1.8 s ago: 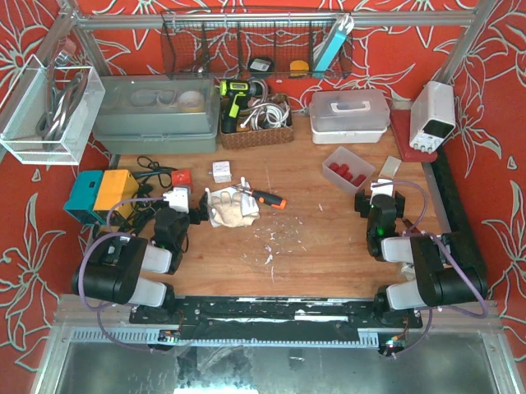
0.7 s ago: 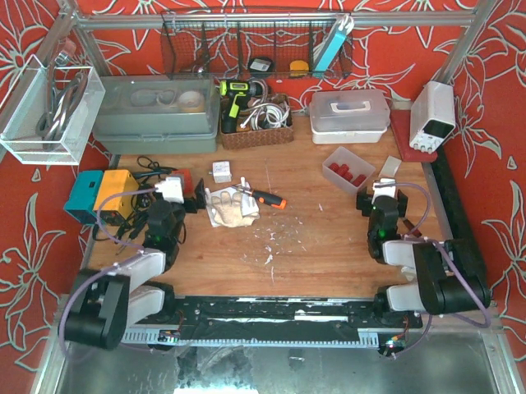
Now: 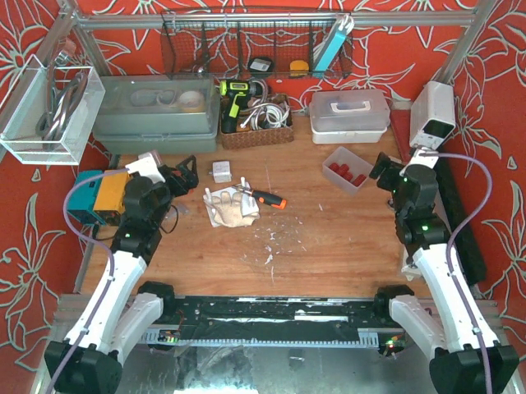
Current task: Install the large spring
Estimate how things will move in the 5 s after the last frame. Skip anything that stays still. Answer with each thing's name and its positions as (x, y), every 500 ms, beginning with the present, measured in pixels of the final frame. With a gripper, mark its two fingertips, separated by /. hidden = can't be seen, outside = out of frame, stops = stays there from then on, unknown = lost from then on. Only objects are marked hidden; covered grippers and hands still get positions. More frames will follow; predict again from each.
beige work glove: (232, 209) (232, 209) (232, 209) (232, 209) (232, 208) (232, 192) (196, 192) hidden (170, 224) (168, 227) (167, 227)
robot's left gripper: (167, 166)/(194, 158) (208, 188)/(226, 186) (230, 204)/(245, 205) (229, 208)/(244, 210) (235, 211)/(238, 211) (236, 193)/(237, 193) (186, 188)/(187, 188) (162, 221)/(163, 220) (154, 216)/(175, 196) (198, 192)/(222, 188) (207, 201)/(231, 200)
robot's right gripper: (381, 154)/(413, 166) (340, 178)/(366, 183) (320, 200)/(349, 199) (326, 194)/(355, 194) (328, 193)/(358, 194) (329, 192)/(359, 193) (330, 191)/(360, 193) (330, 192)/(360, 193) (326, 192)/(356, 192) (305, 199)/(323, 193) (278, 198)/(288, 190)

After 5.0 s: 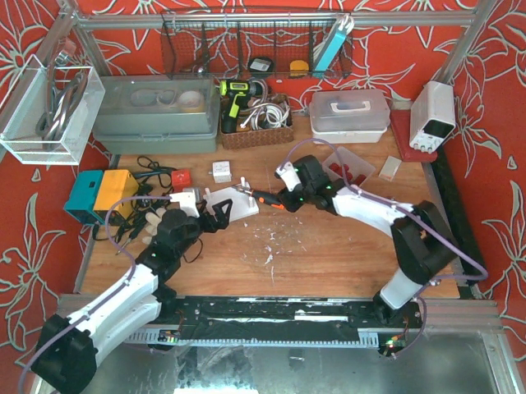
black and orange hand tool: (262, 197) (262, 197) (262, 198) (264, 192) (270, 176) (274, 167) stops
robot's left gripper: (206, 201)/(230, 201) (196, 200)/(222, 200) (196, 201)/(222, 201) (194, 201)/(221, 200) (194, 201)/(221, 200) (198, 199)/(224, 200) (216, 199)/(239, 207) (237, 207)/(257, 223) stops
robot's right gripper: (277, 198)/(287, 189) (264, 206)/(273, 193) (264, 208)/(268, 199) (268, 207)/(272, 198) (274, 185)/(279, 175) (276, 174)/(280, 165) (275, 173)/(282, 160) (290, 159)/(307, 150) (351, 164)/(365, 167) (350, 166)/(358, 169) (344, 171)/(353, 175)

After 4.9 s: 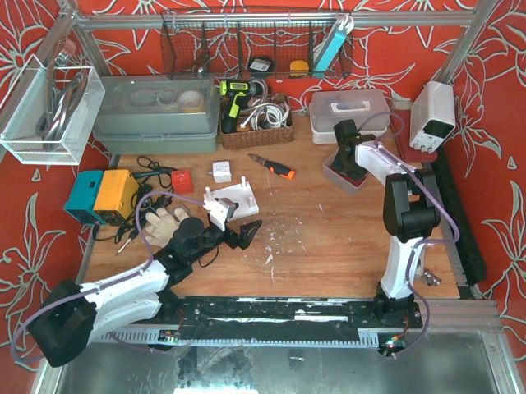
large red spring: (346, 176) (346, 175) (346, 175) (347, 175) (348, 174) (348, 174) (347, 173) (347, 171) (347, 168) (343, 168) (329, 171)
robot's left gripper: (239, 205)/(261, 222) (239, 205)/(261, 222) (238, 205)/(261, 221) (237, 205)/(260, 221) (237, 204)/(260, 220) (237, 204)/(260, 220) (236, 204)/(260, 220) (236, 203)/(259, 219) (235, 203)/(258, 219) (231, 202)/(256, 215) (232, 196)/(253, 202)
robot's right gripper: (345, 171)/(354, 175) (346, 174)/(355, 178) (345, 172)/(353, 176) (346, 170)/(353, 173) (348, 161)/(354, 163) (347, 171)/(357, 173) (346, 168)/(358, 171) (347, 168)/(355, 171) (346, 165)/(354, 168) (345, 164)/(353, 166) (324, 150)/(333, 148)

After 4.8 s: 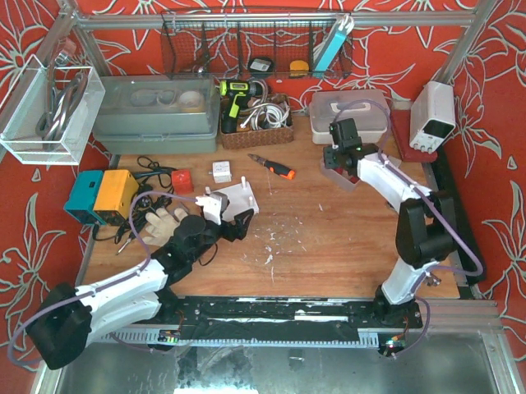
large red spring: (338, 168) (313, 175) (288, 181) (272, 188) (264, 195) (263, 196) (260, 197) (257, 195) hidden hidden hidden
robot's left gripper: (229, 201)/(253, 210) (229, 184)/(247, 186) (239, 173)/(254, 178) (255, 183)/(268, 191) (260, 187)/(271, 194) (266, 194)/(274, 198) (266, 196)/(272, 198) (248, 186)/(256, 189) (213, 186)/(223, 187) (201, 179)/(211, 179) (200, 180)/(209, 180)
robot's right gripper: (332, 155)/(341, 154) (311, 158)/(320, 154) (281, 184)/(287, 176) (268, 198)/(273, 188) (266, 200)/(271, 190) (264, 203)/(269, 192) (263, 205)/(268, 193) (286, 198)/(315, 179) (300, 208)/(330, 196) stops

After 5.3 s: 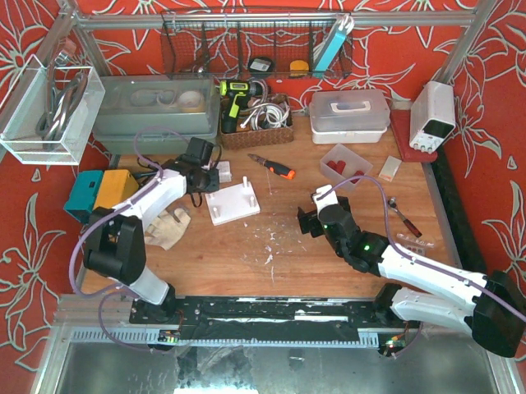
large red spring: (339, 167) (339, 167) (339, 167) hidden (339, 167) hidden hidden hidden hidden hidden (279, 218)
robot's left gripper: (203, 183)/(212, 182) (203, 183)/(217, 183) (204, 173)/(232, 170) (235, 194)/(258, 199) (241, 201)/(262, 210) (241, 200)/(262, 210) (240, 200)/(262, 210) (240, 200)/(262, 209) (239, 199)/(261, 207) (239, 198)/(262, 204) (250, 196)/(266, 202)
robot's right gripper: (300, 208)/(330, 196) (300, 207)/(331, 196) (311, 201)/(342, 194) (336, 175)/(357, 176) (341, 161)/(353, 163) (334, 166)/(346, 167) (334, 169)/(345, 170) (335, 168)/(344, 169) (341, 149)/(351, 150) (307, 187)/(316, 183) (277, 218)/(282, 209)

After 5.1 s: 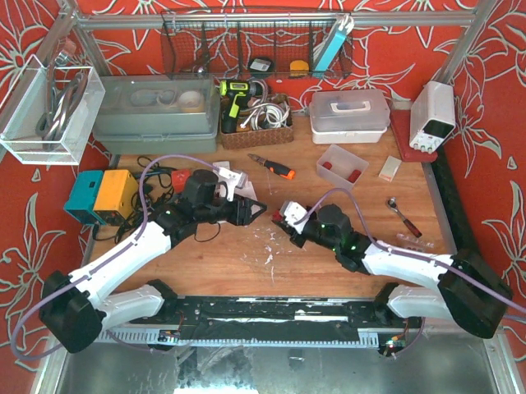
large red spring: (279, 218) (266, 223) (266, 223) (265, 222) (253, 211) (233, 196) hidden hidden hidden hidden hidden
robot's left gripper: (253, 203)/(266, 208) (262, 220)/(274, 226) (267, 222)/(276, 227) (268, 223)/(274, 225) (256, 208)/(263, 210) (214, 194)/(223, 194) (209, 196)/(218, 196) (208, 200)/(217, 201) (208, 199)/(217, 200) (207, 202)/(216, 203) (210, 204)/(219, 205)
robot's right gripper: (272, 221)/(277, 212) (265, 226)/(269, 216) (264, 228)/(268, 217) (264, 228)/(268, 218) (263, 232)/(278, 201) (288, 186)/(317, 174) (302, 185)/(333, 179) stops

